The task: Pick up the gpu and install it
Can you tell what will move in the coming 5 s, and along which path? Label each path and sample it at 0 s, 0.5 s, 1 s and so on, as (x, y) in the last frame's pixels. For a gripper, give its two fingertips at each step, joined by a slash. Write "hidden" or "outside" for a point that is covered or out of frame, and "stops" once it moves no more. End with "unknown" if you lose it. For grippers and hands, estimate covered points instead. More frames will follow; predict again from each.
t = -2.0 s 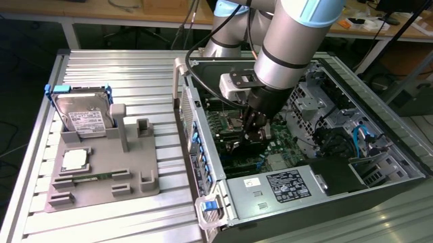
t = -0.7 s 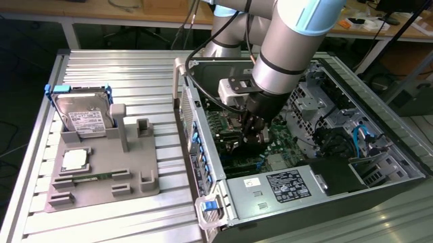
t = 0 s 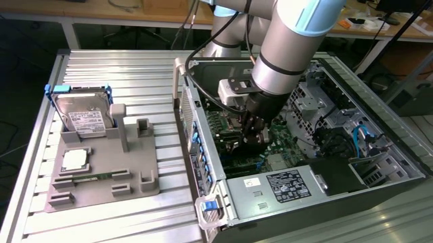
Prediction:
gripper: (242, 142)/(242, 143) (243, 141)/(243, 141) (244, 139)/(244, 139) (244, 139)/(244, 139) (243, 139)/(243, 139) (243, 139)/(243, 139) (244, 137)/(244, 137) (243, 135)/(243, 135) (241, 133)/(241, 133) (236, 133)/(236, 133) (229, 133)/(229, 133)

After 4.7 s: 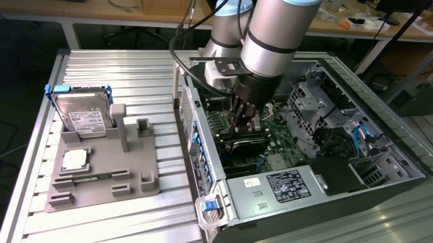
gripper: (233, 133)/(233, 133) (227, 134)/(227, 134) (225, 134)/(225, 134) (222, 134)/(222, 134) (218, 134)/(218, 135) (217, 134)/(217, 135) (216, 134)/(216, 134) (215, 134)/(215, 135) (213, 134)/(213, 134) stops

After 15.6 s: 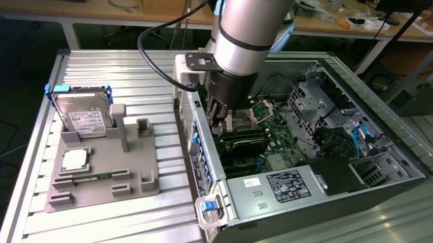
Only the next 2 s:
gripper: (210, 135)/(210, 135) (210, 135)/(210, 135) (214, 134)/(214, 134) (220, 133)/(220, 133) (227, 132)/(227, 132)

